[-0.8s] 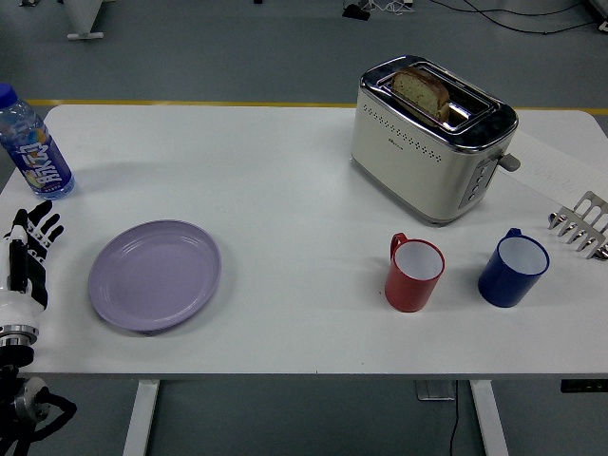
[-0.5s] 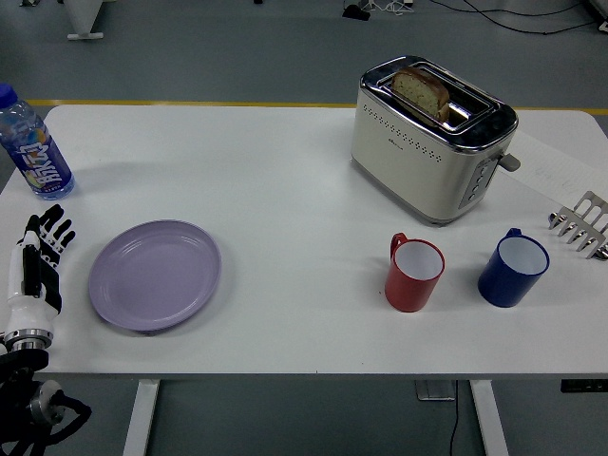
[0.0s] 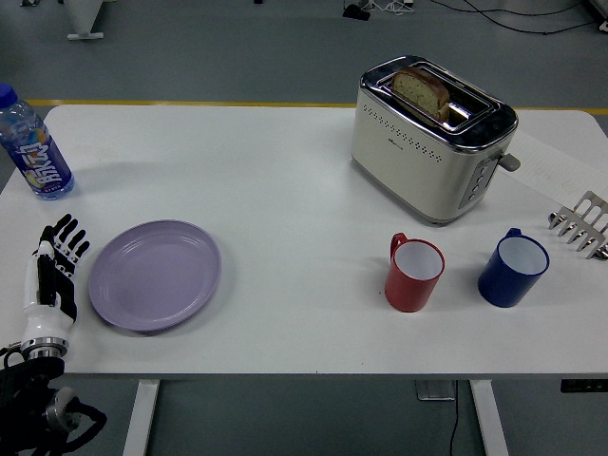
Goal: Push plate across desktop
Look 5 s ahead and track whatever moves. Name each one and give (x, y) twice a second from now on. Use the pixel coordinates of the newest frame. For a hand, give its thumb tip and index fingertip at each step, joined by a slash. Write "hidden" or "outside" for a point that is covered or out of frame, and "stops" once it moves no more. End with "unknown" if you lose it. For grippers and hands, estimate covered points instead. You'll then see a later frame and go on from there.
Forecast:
purple plate: (155, 276) (162, 273) (176, 272) (198, 272) (217, 273) (232, 275) (247, 279) (263, 284) (280, 295) (295, 304) (302, 306)
black and white robot hand: (48, 227)/(68, 216) (69, 222)/(89, 211) (89, 222)/(110, 210) (109, 223)/(131, 211) (126, 221)/(149, 209) (141, 221)/(165, 207) (157, 225)/(180, 212) (173, 230)/(196, 218) (191, 235)/(215, 222) (206, 239)/(231, 227) (207, 237)/(232, 225)

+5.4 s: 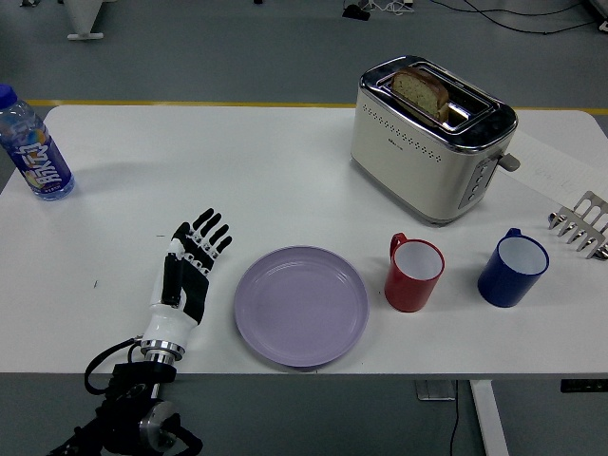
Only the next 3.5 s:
black and white robot hand: (185, 223)/(211, 210) (63, 189)/(91, 177) (0, 189)/(9, 178) (0, 189)/(4, 177) (0, 191)/(7, 179) stops

